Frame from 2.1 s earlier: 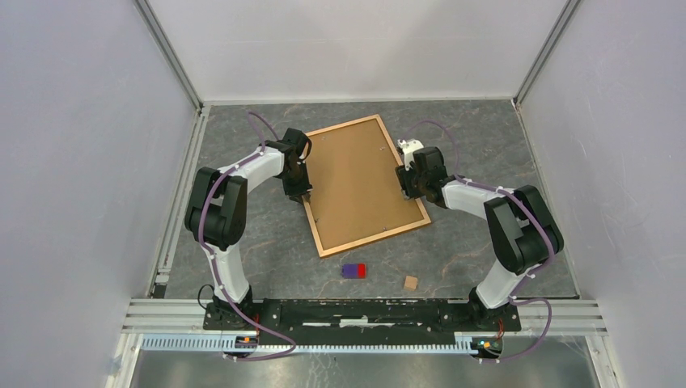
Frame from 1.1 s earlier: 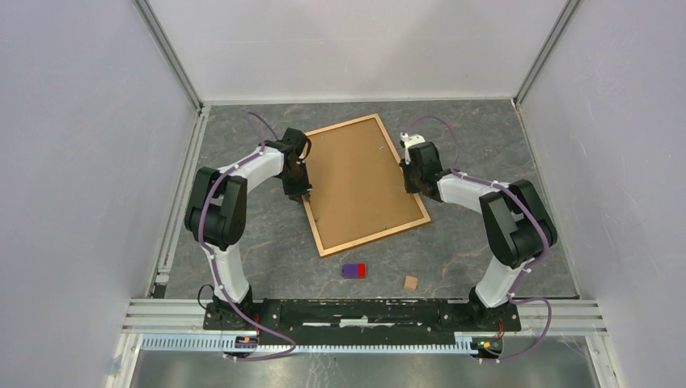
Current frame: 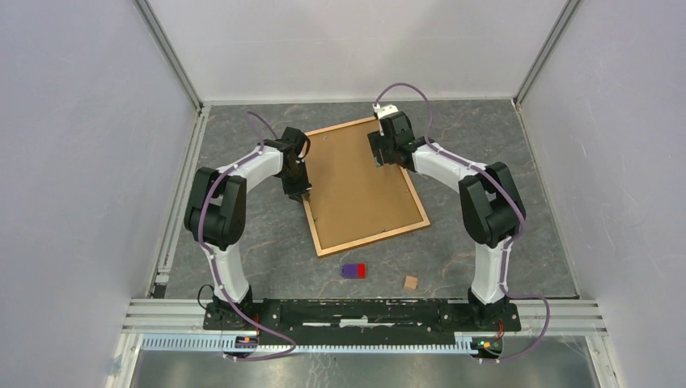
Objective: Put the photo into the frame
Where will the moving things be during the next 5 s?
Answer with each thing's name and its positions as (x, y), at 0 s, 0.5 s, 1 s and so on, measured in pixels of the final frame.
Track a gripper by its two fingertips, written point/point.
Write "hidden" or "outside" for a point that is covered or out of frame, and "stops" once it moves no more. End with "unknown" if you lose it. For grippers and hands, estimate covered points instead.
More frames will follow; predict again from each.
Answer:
wooden picture frame with photo: (357, 182) (363, 182) (368, 182) (375, 188) stops
robot's left gripper: (305, 201)/(309, 200) (310, 198)/(314, 198) (315, 193)/(318, 193) (322, 196)/(326, 195) (322, 195)/(326, 195) (322, 195)/(325, 194) (322, 195)/(325, 194) (322, 194)/(326, 194) (312, 187)/(329, 185) (308, 219)/(326, 207) (332, 249)/(345, 230)
robot's right gripper: (381, 157)/(401, 151) (384, 157)/(402, 153) (399, 165)/(422, 163) (403, 155)/(424, 157) (409, 157)/(429, 159) (415, 158)/(428, 159) (421, 160)/(428, 160) (422, 160)/(428, 159) (427, 183)/(448, 180) (432, 190)/(433, 190) (431, 190)/(431, 190)

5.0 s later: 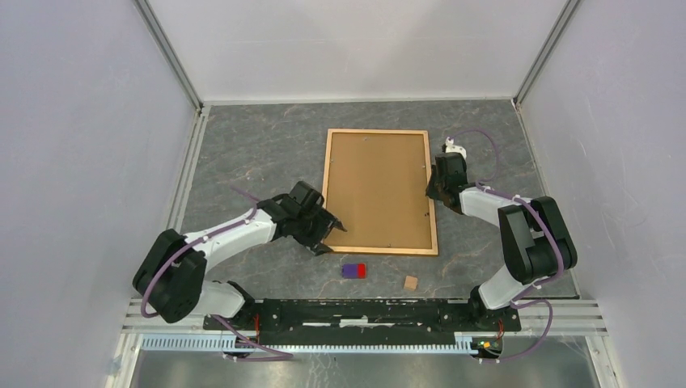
wooden picture frame with photo: (378, 191) (378, 189) (373, 175) (369, 177) (367, 184) (375, 192) stops
robot's left gripper: (332, 248)/(345, 230) (338, 252)/(344, 242) (309, 214)/(313, 208) (293, 187)/(298, 185) (290, 183)/(295, 182) (298, 183)/(303, 183) (299, 184)/(304, 184) (299, 184)/(304, 184) (299, 184)/(304, 184) (293, 179)/(310, 179) (292, 158)/(315, 157)
robot's right gripper: (431, 190)/(431, 190) (430, 189)/(430, 189) (418, 193)/(418, 193) (395, 221)/(403, 219) (420, 174)/(438, 170) (425, 160)/(445, 155) (424, 163)/(441, 159) (425, 159)/(437, 156) (431, 157)/(432, 157) (429, 158)/(455, 154) (424, 188)/(454, 186)

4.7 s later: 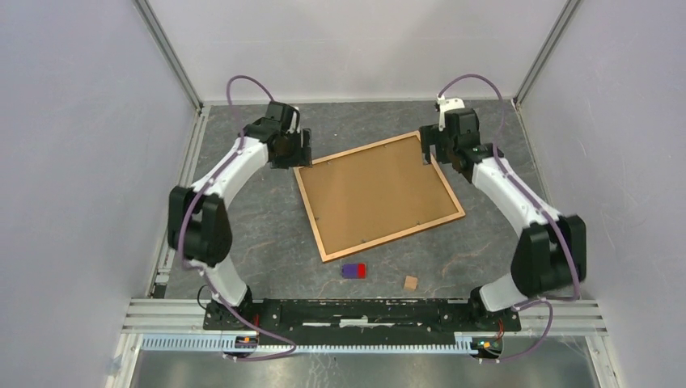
robot's left gripper: (290, 167)/(311, 166) (299, 158)/(322, 159) (349, 180)/(368, 192) (365, 203)/(380, 218) (369, 216)/(383, 237) (376, 229)/(391, 252) (375, 226)/(392, 248) (375, 226)/(392, 248) (373, 229)/(391, 250) (370, 226)/(388, 248) (373, 216)/(386, 236)
robot's right gripper: (428, 154)/(458, 148) (419, 207)/(446, 210) (426, 221)/(442, 236) (433, 220)/(441, 233) (434, 223)/(435, 224) (429, 221)/(429, 221) (426, 214)/(433, 227) (426, 214)/(429, 219) (424, 217)/(426, 220) (424, 216)/(426, 220) (425, 211)/(426, 215)

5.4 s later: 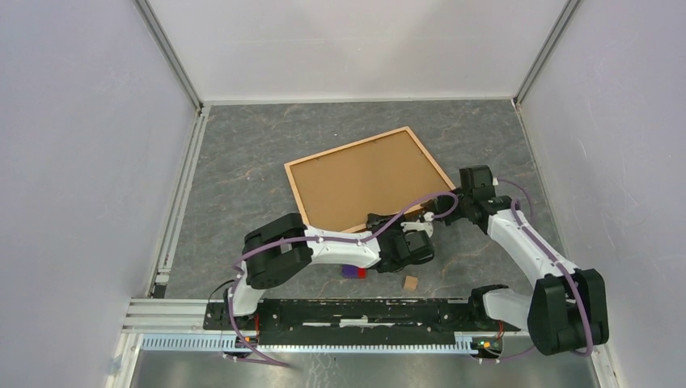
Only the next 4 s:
wooden picture frame with photo: (367, 182) (356, 180) (346, 176) (308, 170) (281, 164) (283, 153) (280, 158) (271, 170) (270, 174)
robot's left gripper: (370, 214)/(373, 221) (363, 195)/(367, 202) (358, 151)/(365, 158) (300, 133)/(309, 137) (247, 143)/(256, 142) (233, 145)/(241, 142) (229, 155)/(235, 152) (212, 186)/(212, 186) (232, 156)/(243, 153)
robot's right gripper: (424, 205)/(425, 209) (438, 165)/(454, 182) (465, 152)/(492, 160) (459, 165)/(486, 172) (450, 170)/(476, 176) (436, 183)/(463, 182) (429, 189)/(453, 184) (425, 193)/(449, 188) (425, 195)/(451, 189)

